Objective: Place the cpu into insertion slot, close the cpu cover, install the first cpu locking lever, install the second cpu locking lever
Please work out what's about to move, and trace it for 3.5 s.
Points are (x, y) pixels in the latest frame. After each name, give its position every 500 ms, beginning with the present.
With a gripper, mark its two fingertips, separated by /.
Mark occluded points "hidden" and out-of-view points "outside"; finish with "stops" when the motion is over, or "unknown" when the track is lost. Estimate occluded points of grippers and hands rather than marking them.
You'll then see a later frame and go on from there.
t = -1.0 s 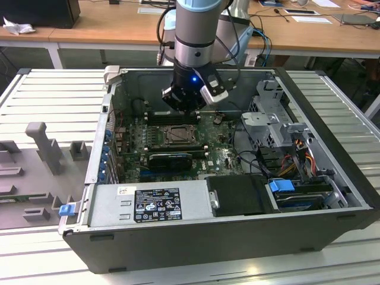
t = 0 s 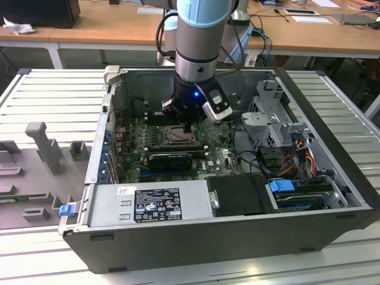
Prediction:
gripper: (187, 131)/(187, 131) (187, 133)/(187, 133) (186, 137)/(185, 137) (176, 140)/(175, 140) (174, 143)/(173, 143) (171, 143)/(171, 143) (166, 144)/(166, 144) (165, 146)/(165, 146)

